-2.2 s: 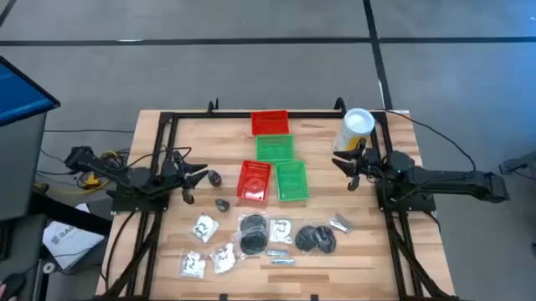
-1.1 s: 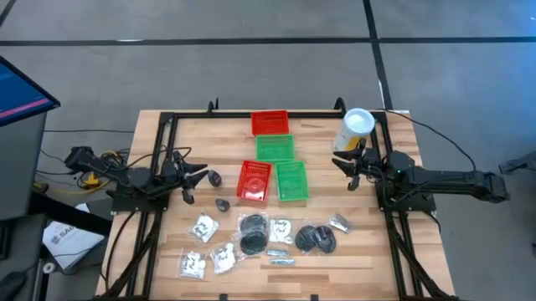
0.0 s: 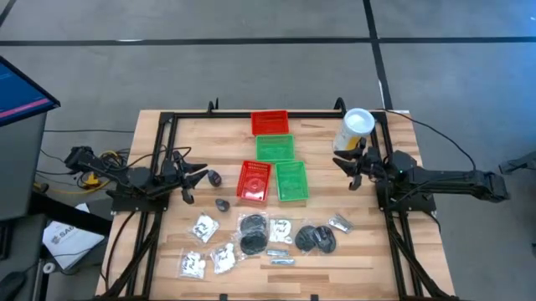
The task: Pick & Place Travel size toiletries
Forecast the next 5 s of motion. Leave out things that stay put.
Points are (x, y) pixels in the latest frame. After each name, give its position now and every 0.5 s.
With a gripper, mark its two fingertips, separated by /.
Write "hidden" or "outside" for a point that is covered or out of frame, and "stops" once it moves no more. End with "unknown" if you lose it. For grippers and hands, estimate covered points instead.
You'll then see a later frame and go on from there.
small silver toiletry packet: (343, 222) (343, 222) (343, 222) (343, 222) (342, 221) (340, 221) (331, 213) (314, 200) (294, 189) (278, 180) (266, 175)
robot's left gripper: (208, 166)/(209, 170) (210, 173)/(210, 177) (210, 173)/(210, 178) (210, 174)/(210, 178) (210, 174)/(210, 178) (211, 174)/(211, 179) (212, 175)/(213, 179) (215, 178)/(215, 182) (231, 182)/(231, 187) (255, 178)/(256, 183) (264, 175)/(264, 186)
robot's right gripper: (332, 157)/(333, 152) (332, 185)/(332, 180) (339, 216)/(340, 213) (341, 220)/(342, 217) (341, 222)/(345, 215) (340, 220)/(341, 217) (332, 215)/(332, 213) (312, 201)/(312, 199) (290, 189)/(290, 186) (276, 182)/(276, 180) (263, 177)/(264, 175)

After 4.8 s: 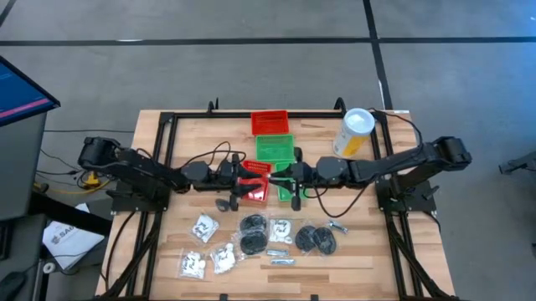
small silver toiletry packet: (270, 176) (260, 174) (253, 174) (252, 173) (250, 173) (254, 174) (253, 175) hidden hidden (257, 180) (256, 181)
robot's left gripper: (263, 177)/(263, 185) (264, 173)/(264, 185) (264, 172)/(264, 184) (264, 177)/(264, 179) (264, 177)/(264, 179) (258, 173)/(258, 174) (255, 171)/(256, 173) (262, 176)/(263, 177) (261, 175)/(264, 178) (261, 172)/(264, 178) (249, 194)/(249, 202)
robot's right gripper: (267, 179)/(268, 177) (259, 176)/(259, 173) (252, 177)/(252, 174) (248, 177)/(249, 174) (250, 175)/(250, 168) (260, 173)/(261, 164) (261, 177)/(262, 168) stops

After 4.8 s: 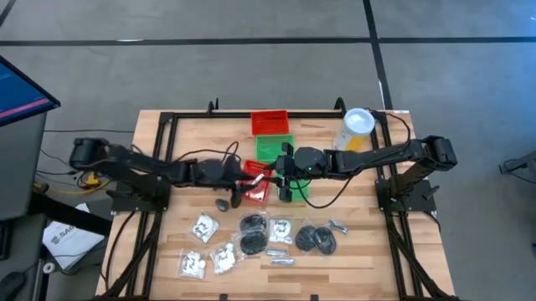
small dark bottle: (222, 205) hidden hidden (222, 205) (222, 205) (222, 205) (223, 203) (225, 198) (235, 181) (249, 180) (260, 178)
robot's left gripper: (255, 181)/(257, 188) (244, 201)/(244, 209) (237, 200)/(237, 210) (229, 200)/(229, 210) (227, 201)/(228, 210) (227, 202)/(228, 209) (228, 199)/(229, 206) (235, 192)/(236, 200) (243, 173)/(244, 181) (262, 172)/(264, 181) (270, 170)/(271, 179)

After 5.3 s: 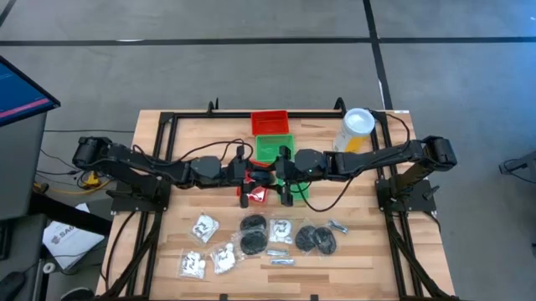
small dark bottle: (261, 177) (264, 179) (264, 177) (262, 175) (262, 174) (262, 174) (267, 170) (276, 170) (284, 175) (288, 176) (289, 177)
robot's left gripper: (271, 169)/(272, 178) (275, 171)/(276, 179) (273, 168)/(275, 176) (273, 168)/(274, 177) (273, 168)/(274, 177) (270, 163)/(271, 174) (261, 156)/(263, 168) (258, 159)/(260, 170) stops
robot's right gripper: (261, 186)/(261, 172) (259, 186)/(259, 175) (260, 184)/(260, 173) (260, 183)/(260, 174) (259, 183)/(260, 174) (260, 184)/(260, 174) (269, 178)/(269, 169) (287, 179)/(289, 171) (294, 186)/(297, 179) (296, 186)/(300, 179) (296, 186)/(301, 175)

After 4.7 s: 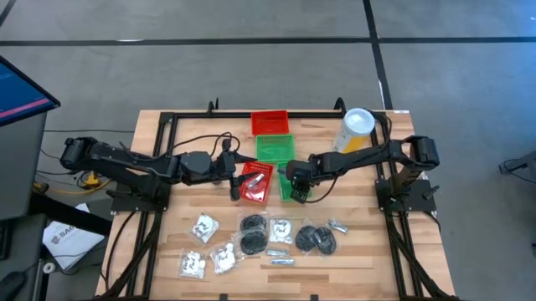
black disc in clear bag: (325, 240) (325, 240) (325, 240) (325, 240) (325, 240) (325, 240) (327, 239) (330, 238) (328, 237) (312, 231) (299, 220)
robot's right gripper: (297, 184)/(301, 178) (295, 185)/(300, 175) (291, 184)/(294, 178) (304, 215)/(306, 208) (310, 233)/(313, 223) (308, 239)/(311, 227) (309, 240)/(311, 228) (312, 233)/(313, 231) (311, 233)/(311, 233) (292, 220)/(292, 220) (279, 207)/(279, 207)

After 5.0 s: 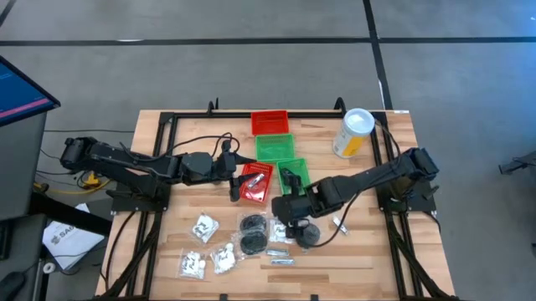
black disc in clear bag: (299, 220) (292, 214) (281, 211) (268, 207) (264, 205) (263, 204) (261, 202) (264, 188) (265, 152) (265, 135) (265, 117)
robot's left gripper: (257, 161)/(259, 172) (260, 169)/(260, 181) (261, 178)/(258, 190) (260, 187)/(257, 198) (258, 196)/(253, 205) (256, 200)/(255, 201) (256, 198)/(256, 200) (258, 183)/(258, 184) (258, 148)/(258, 150) (256, 121)/(257, 122) (259, 118)/(260, 119)
robot's right gripper: (279, 207)/(279, 207) (271, 202)/(271, 202) (257, 205)/(257, 205) (248, 204)/(248, 204) (246, 196)/(246, 196) (247, 197)/(247, 197) (250, 198)/(249, 191) (264, 185)/(262, 170) (276, 187)/(275, 174) (285, 191)/(285, 181) (282, 192)/(282, 183)

